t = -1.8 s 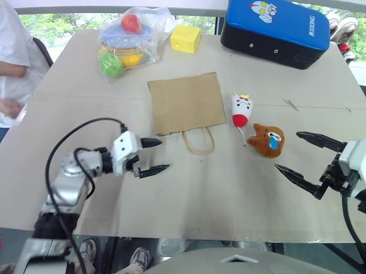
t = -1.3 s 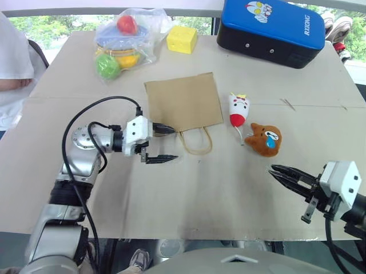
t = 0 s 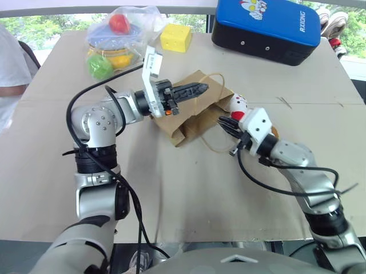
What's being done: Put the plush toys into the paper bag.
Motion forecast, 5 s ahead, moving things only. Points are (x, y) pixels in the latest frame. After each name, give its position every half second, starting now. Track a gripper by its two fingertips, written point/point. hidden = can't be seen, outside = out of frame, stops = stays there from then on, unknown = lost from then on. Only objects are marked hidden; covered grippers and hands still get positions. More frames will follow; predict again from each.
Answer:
brown paper bag: (192, 108) (181, 114) (174, 119) (175, 119) (174, 118) (172, 119) (169, 118) (167, 118) (168, 116) (166, 119) (169, 126)
white and red plush toy: (238, 109) (234, 108) (233, 109) (235, 109) (233, 109) (243, 88) (231, 95) (200, 124) (190, 125) (186, 121) (185, 126)
left gripper: (207, 86)/(209, 87) (187, 62)/(189, 64) (169, 69)/(171, 71) (168, 80)/(170, 82) (171, 81)/(172, 82) (171, 81)/(173, 83) (171, 78)/(173, 80) (172, 75)/(174, 77) (176, 85)/(178, 87) (179, 88)/(180, 90) (178, 91)/(180, 93)
right gripper: (219, 118)/(218, 121) (188, 128)/(187, 131) (184, 130)/(183, 134) (229, 105)/(215, 119) (241, 96)/(229, 110) (245, 82)/(241, 87) (233, 89)/(229, 92) (200, 116)/(196, 120) (188, 117)/(184, 121) (185, 115)/(182, 118) (187, 120)/(184, 124)

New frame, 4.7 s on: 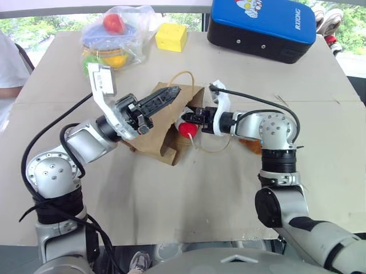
brown paper bag: (165, 122) (168, 126) (164, 127) (161, 126) (159, 126) (133, 122) (152, 125) (197, 106) (184, 87) (174, 120) (178, 117)
white and red plush toy: (185, 120) (183, 128) (179, 135) (177, 135) (176, 133) (151, 134) (160, 134) (186, 120) (181, 103) (173, 128) (175, 125)
brown bear plush toy: (259, 138) (261, 138) (265, 141) (266, 141) (232, 121) (173, 126) (171, 131) (193, 121) (196, 110) (190, 126) (193, 122)
left gripper: (179, 87)/(181, 89) (177, 89)/(179, 92) (175, 86)/(177, 88) (175, 83)/(177, 85) (178, 80)/(180, 82) (183, 83)/(184, 86) (191, 80)/(192, 82) (212, 67)/(214, 70) (208, 67)/(209, 70) (194, 74)/(196, 77) (185, 70)/(186, 73)
right gripper: (185, 114)/(181, 117) (194, 118)/(188, 125) (212, 112)/(200, 127) (263, 132)/(253, 147) (239, 119)/(235, 128) (174, 123)/(172, 130) (172, 128)/(171, 135) (200, 117)/(197, 124) (200, 97)/(197, 104) (198, 107)/(189, 132) (227, 109)/(215, 133)

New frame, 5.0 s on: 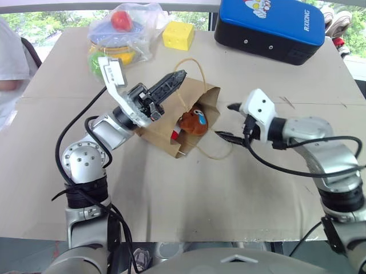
brown paper bag: (178, 117) (178, 117) (181, 114) (209, 111) (224, 113) (219, 123) (221, 124) (221, 123) stops
white and red plush toy: (175, 125) (175, 125) (180, 122) (207, 125) (214, 124) (211, 133) stops
brown bear plush toy: (193, 122) (192, 121) (195, 115) (218, 101) (231, 105) (227, 118) (228, 119) (228, 119) (228, 119) (228, 119) (230, 121)
left gripper: (185, 70)/(186, 73) (185, 67)/(186, 70) (182, 64)/(184, 66) (174, 49)/(175, 51) (189, 40)/(191, 43) (195, 72)/(199, 76) (176, 98)/(178, 113) (182, 118)/(187, 139) (189, 131)/(200, 154) (192, 123)/(208, 143) (196, 124)/(204, 132)
right gripper: (227, 107)/(214, 132) (222, 143)/(216, 150) (221, 130)/(219, 132) (243, 72)/(240, 76) (248, 51)/(246, 55) (251, 93)/(239, 105) (279, 125)/(267, 148) (241, 136)/(236, 147) (211, 141)/(210, 144) (213, 140)/(211, 145) (242, 134)/(235, 147)

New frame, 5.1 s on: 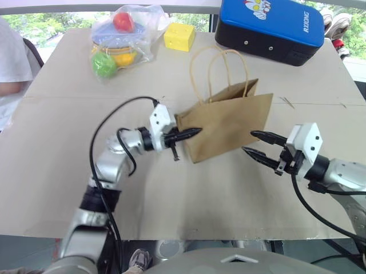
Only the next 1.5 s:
brown paper bag: (224, 121) (208, 116) stops
white and red plush toy: (212, 133) (195, 127) (196, 131) (197, 131)
brown bear plush toy: (230, 122) (217, 121) (217, 124) (219, 124)
left gripper: (197, 124)/(202, 129) (177, 111)/(183, 123) (155, 122)/(166, 142) (136, 144)/(149, 160)
right gripper: (250, 132)/(241, 147) (275, 135)/(256, 165) (296, 138)/(276, 167) (315, 143)/(297, 173)

